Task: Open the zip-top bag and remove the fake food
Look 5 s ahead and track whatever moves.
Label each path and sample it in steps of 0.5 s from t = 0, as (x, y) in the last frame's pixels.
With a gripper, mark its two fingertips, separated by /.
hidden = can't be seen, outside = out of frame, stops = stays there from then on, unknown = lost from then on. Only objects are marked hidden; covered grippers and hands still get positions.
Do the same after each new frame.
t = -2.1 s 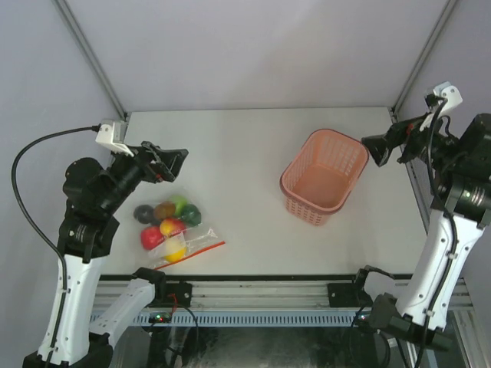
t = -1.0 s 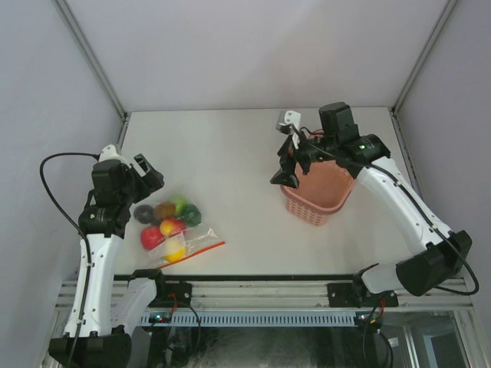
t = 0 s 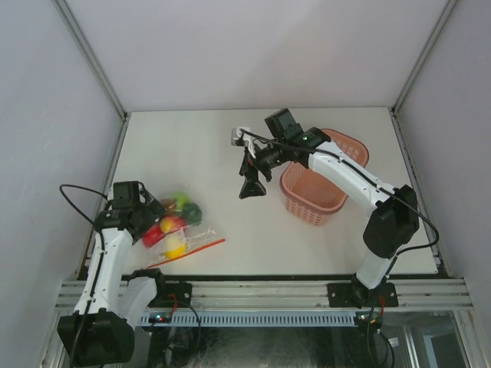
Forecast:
clear zip-top bag of fake fruit: (176, 227) (189, 212) (195, 208) (199, 205) stops
robot's left gripper: (142, 234)/(161, 214) (162, 210)/(166, 205) (176, 197)/(176, 197) (153, 189)/(176, 179) (148, 150)/(174, 158) (137, 150)/(161, 159) (99, 158)/(128, 159) (91, 175)/(120, 174) (113, 161)/(143, 158) (158, 189)/(179, 179) (161, 218)/(179, 202)
robot's right gripper: (239, 197)/(239, 176) (240, 195)/(238, 175) (251, 199)/(244, 177) (252, 199)/(243, 175) (254, 187)/(246, 163) (253, 183)/(246, 159) (252, 181)/(247, 157) (253, 179)/(248, 153) (253, 181)/(247, 155) (246, 209)/(235, 188) (240, 214)/(235, 195)

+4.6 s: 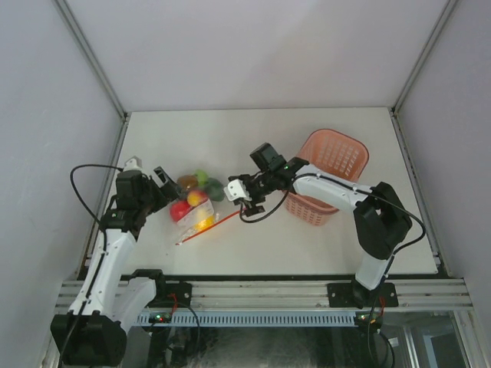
clear zip-top bag of fake fruit: (198, 205) (197, 204) (199, 201) (238, 176) (237, 148) (230, 163) (232, 174) (236, 180) (238, 183) stops
robot's left gripper: (160, 200)/(180, 188) (161, 218)/(178, 203) (158, 210)/(173, 198) (156, 159)/(181, 165) (199, 159)/(219, 182) (192, 177)/(216, 192) (177, 178)/(198, 190) (179, 178)/(197, 182) (202, 170)/(213, 180) (207, 161)/(215, 171) (206, 161)/(208, 164)
robot's right gripper: (241, 214)/(231, 195) (239, 214)/(235, 195) (235, 202)/(235, 202) (238, 143)/(238, 143) (249, 116)/(249, 116) (235, 141)/(236, 141) (234, 162)/(234, 162) (237, 162)/(237, 162) (242, 166)/(242, 166) (246, 166)/(246, 166) (249, 170)/(249, 170)

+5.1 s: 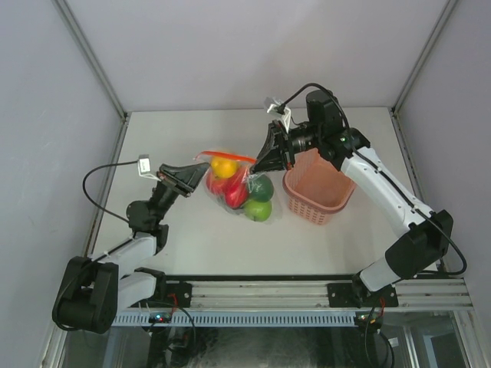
clear zip-top bag of fake fruit: (239, 185) (240, 188) (232, 192) (227, 198) (228, 209) (229, 214) (230, 216) (236, 215) (247, 213) (251, 210) (248, 209)
robot's left gripper: (207, 162)/(207, 162) (204, 172)/(204, 172) (206, 185)/(206, 185) (205, 193)/(205, 193) (209, 197)/(209, 197) (213, 200)/(213, 200) (215, 201)/(215, 201) (199, 179)/(216, 195) (215, 178)/(224, 200) (227, 177)/(235, 194) (239, 191)/(239, 191)
robot's right gripper: (250, 171)/(250, 170) (254, 178)/(254, 167) (248, 192)/(243, 173) (247, 195)/(243, 177) (252, 182)/(252, 162) (224, 201)/(225, 189) (220, 197)/(220, 197) (238, 183)/(238, 183) (241, 185)/(241, 185) (240, 190)/(240, 190) (241, 190)/(241, 189)

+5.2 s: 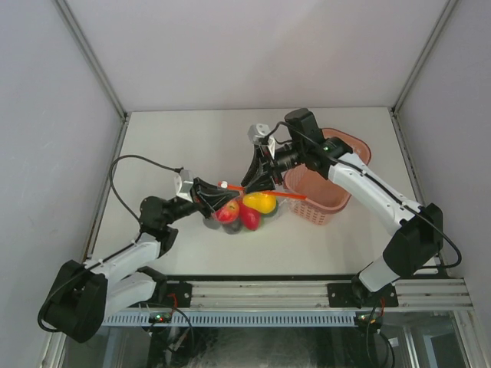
clear zip-top bag of fake fruit: (247, 209) (251, 213) (252, 214) (250, 215) (244, 215) (236, 213) stops
robot's left gripper: (239, 191)/(239, 191) (241, 197)/(241, 197) (240, 198)/(240, 198) (239, 199)/(239, 199) (234, 197)/(234, 197) (229, 194)/(229, 194) (227, 192)/(227, 192) (223, 195)/(223, 195) (222, 194)/(222, 194) (219, 192)/(219, 192) (217, 190)/(217, 190)
robot's right gripper: (244, 191)/(242, 184) (233, 198)/(229, 183) (222, 196)/(222, 182) (221, 191)/(221, 190) (223, 189)/(223, 187) (227, 186)/(227, 185) (230, 186)/(230, 185) (233, 189)/(233, 188) (235, 189)/(235, 188) (239, 188)/(239, 187) (243, 186)/(243, 184)

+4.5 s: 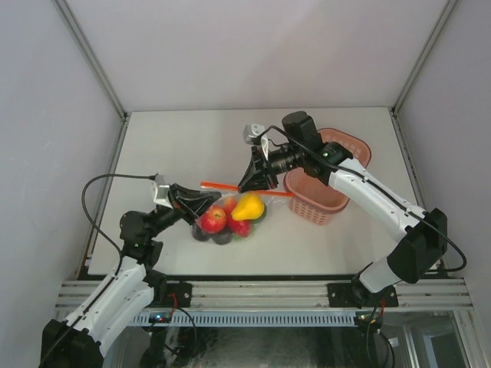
clear zip-top bag of fake fruit: (235, 212) (236, 211) (237, 210) (238, 209) (237, 209) (235, 206) (233, 206) (231, 205) (227, 206) (223, 206) (220, 208)
robot's left gripper: (219, 192)/(219, 192) (217, 190)/(217, 190) (215, 189)/(215, 189) (214, 192)/(214, 192) (210, 191)/(210, 191) (207, 190)/(207, 190) (204, 189)/(204, 189) (201, 188)/(201, 188) (199, 188)/(199, 188) (202, 190)/(202, 190) (211, 192)/(211, 192)
robot's right gripper: (239, 188)/(239, 187) (243, 186)/(243, 184) (247, 184)/(247, 182) (249, 183)/(249, 181) (253, 181)/(253, 180) (257, 179)/(257, 178) (261, 178)/(261, 176) (266, 177)/(265, 176) (271, 177)/(271, 175) (275, 184)/(273, 171) (256, 192)/(255, 173)

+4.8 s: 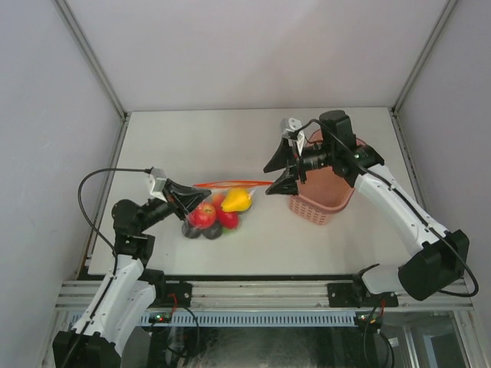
clear zip-top bag of fake fruit: (220, 207) (220, 209) (220, 210) (220, 210) (227, 199) (233, 187) (231, 184) (213, 183) (187, 189) (199, 202) (200, 205)
robot's left gripper: (210, 190)/(210, 190) (215, 199)/(215, 199) (215, 200)/(215, 200) (211, 189)/(213, 193) (170, 169)/(186, 164) (191, 187)/(205, 180) (204, 187)/(213, 181) (171, 163)/(171, 163) (194, 171)/(194, 171) (211, 179)/(211, 179) (217, 182)/(217, 182)
robot's right gripper: (265, 191)/(263, 171) (241, 190)/(242, 177) (235, 198)/(236, 188) (232, 194)/(232, 193) (226, 164)/(226, 164) (223, 166)/(223, 166) (222, 167)/(222, 167) (208, 150)/(208, 150) (222, 183)/(222, 183) (236, 174)/(242, 170) (224, 206)/(224, 198)

